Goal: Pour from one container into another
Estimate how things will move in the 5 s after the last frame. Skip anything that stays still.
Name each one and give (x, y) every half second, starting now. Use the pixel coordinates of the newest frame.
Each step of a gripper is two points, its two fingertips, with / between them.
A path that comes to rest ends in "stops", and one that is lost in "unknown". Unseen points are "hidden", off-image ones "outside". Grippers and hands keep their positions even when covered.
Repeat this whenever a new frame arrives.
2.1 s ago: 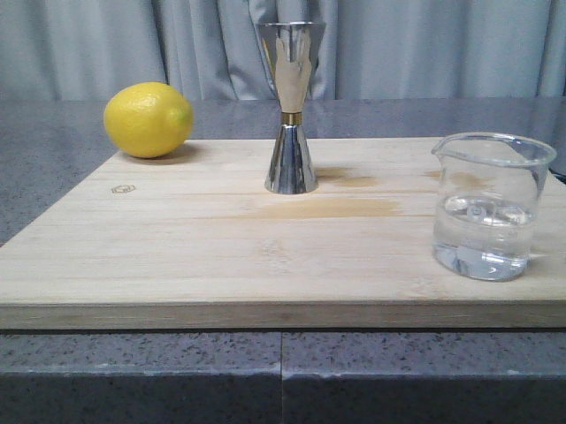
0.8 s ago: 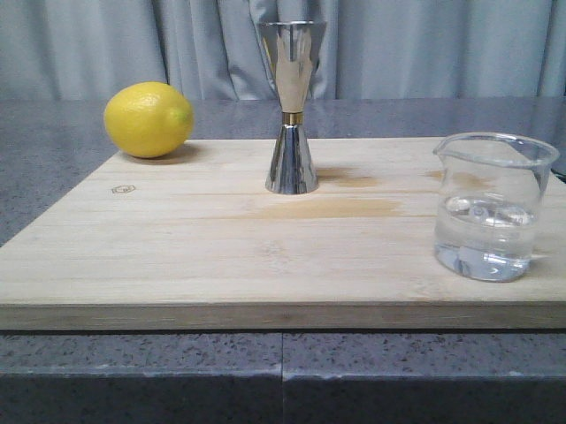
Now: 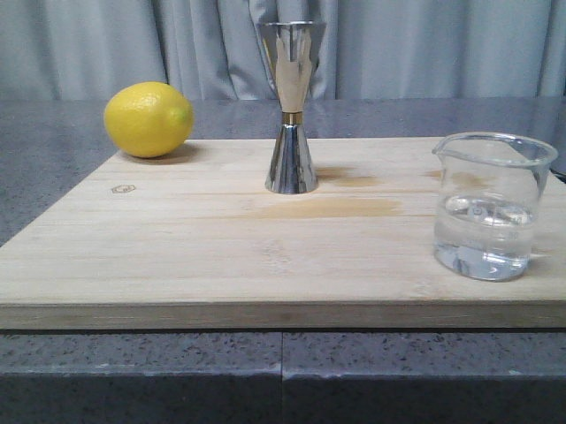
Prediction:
robot's left gripper: outside outside outside outside outside (50, 3)/outside (204, 91)/(225, 99) (268, 131)/(290, 149) (305, 115)/(327, 131) (317, 118)/(337, 134) (323, 121)/(332, 127)

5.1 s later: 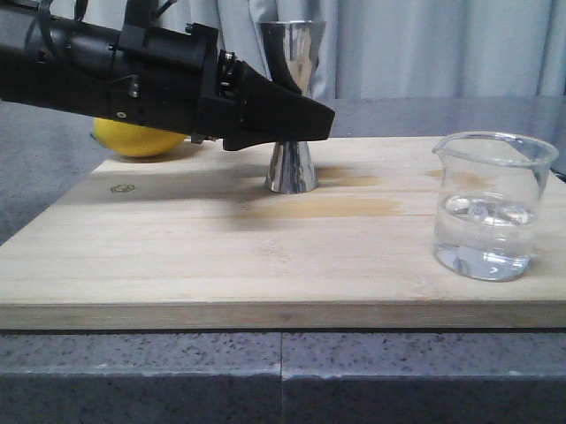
robot's right gripper: outside outside outside outside outside outside outside outside outside outside (546, 147)/outside

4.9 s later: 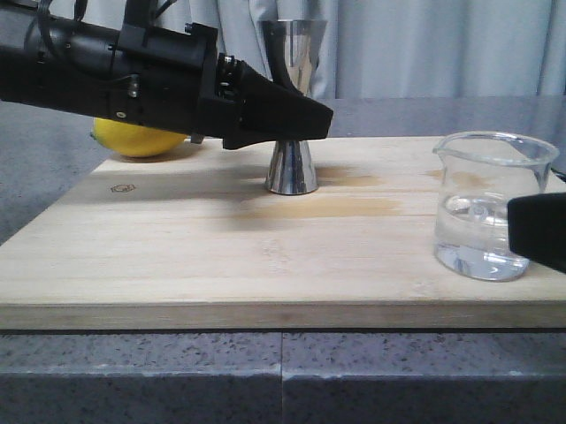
clear glass beaker: (490, 206) (490, 206) (490, 206) (490, 206) (490, 206) (490, 206) (490, 206) (490, 206) (494, 204) (487, 154) (476, 91)
robot's right gripper: (560, 138)/outside (507, 152)/outside (480, 160)/(540, 138) (460, 162)/(520, 140) (461, 162)/(516, 142) (463, 158)/(512, 141) (444, 145)/(493, 129) (444, 154)/(492, 138) (449, 154)/(488, 141) (435, 132)/(476, 124) (452, 89)/(493, 82)

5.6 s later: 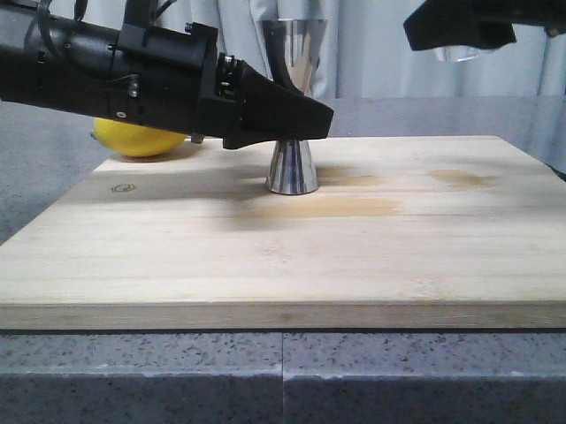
steel double-cone jigger: (292, 108) (292, 108) (292, 108) (293, 102) (304, 80) (326, 84) stops
clear glass beaker: (463, 16) (432, 0) (416, 0) (406, 0) (408, 0) (403, 0) (405, 0) (407, 0) (403, 0) hidden hidden
robot's left gripper: (325, 121)/(331, 125) (325, 121)/(331, 125) (325, 121)/(331, 125) (327, 115)/(332, 118) (336, 95)/(341, 96) (366, 98)/(370, 101) stops

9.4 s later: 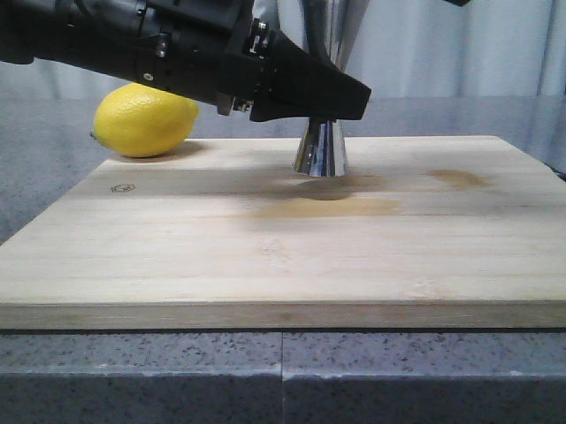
steel double-cone jigger: (328, 87) (328, 87) (329, 87) (331, 86) (331, 86) (331, 86) (331, 86) (331, 84) (323, 80) (300, 75) (302, 102)
clear glass beaker: hidden hidden (498, 40) (519, 101) (504, 134) (519, 146) stops
robot's left gripper: (363, 101)/(368, 103) (363, 101)/(368, 103) (363, 101)/(368, 103) (366, 97)/(371, 100) (366, 97)/(371, 100) (366, 98)/(371, 101) (366, 98)/(371, 101) (367, 96)/(371, 98) (368, 93)/(372, 97) (338, 85)/(340, 89) (338, 121)/(340, 126)
robot's right gripper: outside outside (502, 21)/(548, 16) (504, 73)/(549, 73) (488, 111)/(531, 107) (496, 119)/(552, 114) (493, 77)/outside outside outside stops

